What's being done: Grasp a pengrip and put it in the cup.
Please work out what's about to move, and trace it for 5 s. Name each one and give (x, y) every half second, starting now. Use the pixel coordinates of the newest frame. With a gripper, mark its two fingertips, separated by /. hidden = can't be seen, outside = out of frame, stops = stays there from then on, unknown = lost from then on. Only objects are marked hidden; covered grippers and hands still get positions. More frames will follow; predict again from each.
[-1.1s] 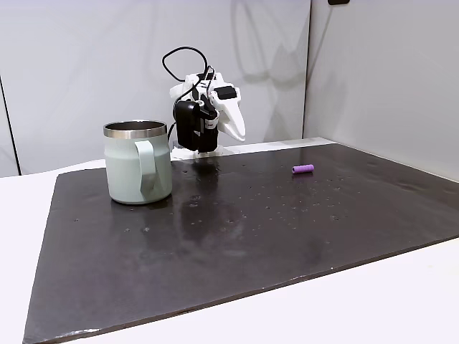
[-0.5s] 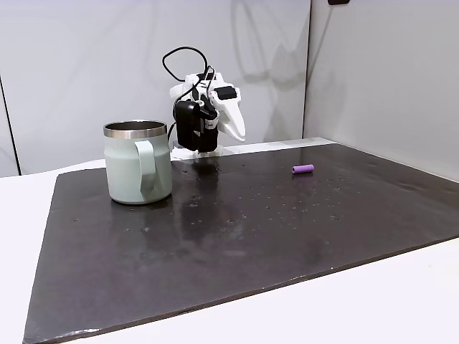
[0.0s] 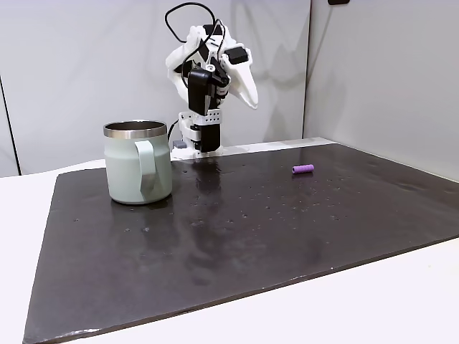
purple pen grip: (303, 169) (303, 169) (303, 169) (303, 169) (303, 169) (307, 155) (313, 117) (284, 81) (209, 67) (152, 72) (139, 81)
white robot gripper: (256, 108)/(253, 108) (283, 102)/(280, 102) (308, 126)/(297, 125) (311, 158)/(300, 151) (305, 175)/(296, 167) (307, 158)/(303, 153) (314, 119)/(310, 116) (285, 83)/(282, 80) (209, 68)/(208, 67) (150, 73)/(154, 71) (136, 81)/(142, 79)

